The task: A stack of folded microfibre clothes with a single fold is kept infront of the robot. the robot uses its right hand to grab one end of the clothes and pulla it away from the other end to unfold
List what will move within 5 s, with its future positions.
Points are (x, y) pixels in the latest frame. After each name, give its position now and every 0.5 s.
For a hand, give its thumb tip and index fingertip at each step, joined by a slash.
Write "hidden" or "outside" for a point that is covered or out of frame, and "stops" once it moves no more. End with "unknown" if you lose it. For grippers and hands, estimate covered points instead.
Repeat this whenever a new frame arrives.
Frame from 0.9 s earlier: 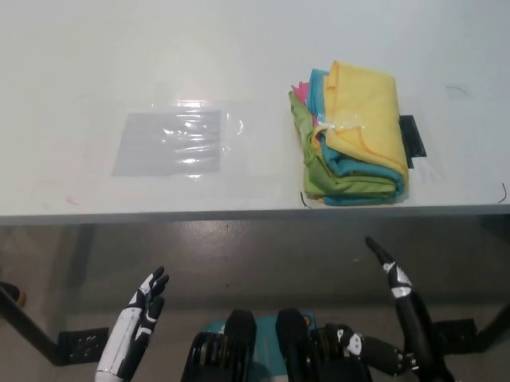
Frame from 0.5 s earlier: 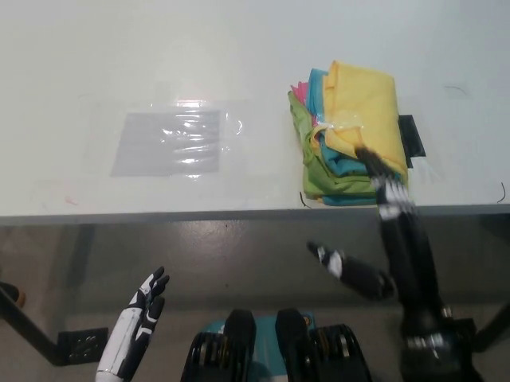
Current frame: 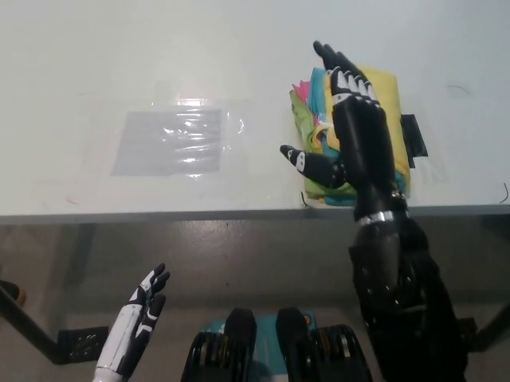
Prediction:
stack of colourful microfibre cloths: (352, 135) (352, 135) (359, 134) (362, 139) (362, 143) (362, 148) (372, 150) (403, 155) (417, 166) stops
left robot hand: (162, 295)/(163, 265) (164, 295)/(166, 264) (166, 291)/(167, 260) (168, 286)/(167, 253) (168, 282)/(167, 248) (169, 281)/(168, 248) (169, 282)/(168, 248) (167, 282)/(166, 249) (167, 283)/(166, 250) (165, 287)/(165, 255) (163, 289)/(162, 257)
right robot hand: (282, 149)/(316, 43) (302, 171)/(329, 86) (323, 166)/(344, 113) (339, 145)/(363, 114) (340, 140)/(371, 114) (341, 135)/(385, 117) (387, 122)/(438, 120) (452, 119)/(495, 127) (495, 120)/(508, 137) (472, 158)/(508, 155) (351, 295)/(407, 204)

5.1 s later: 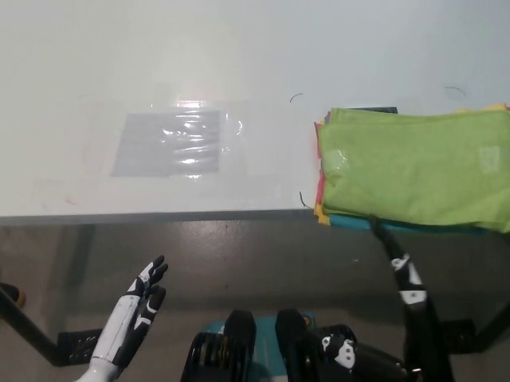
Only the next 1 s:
right robot hand: (316, 334)/(373, 218) (327, 331)/(365, 244) (327, 331)/(362, 246)

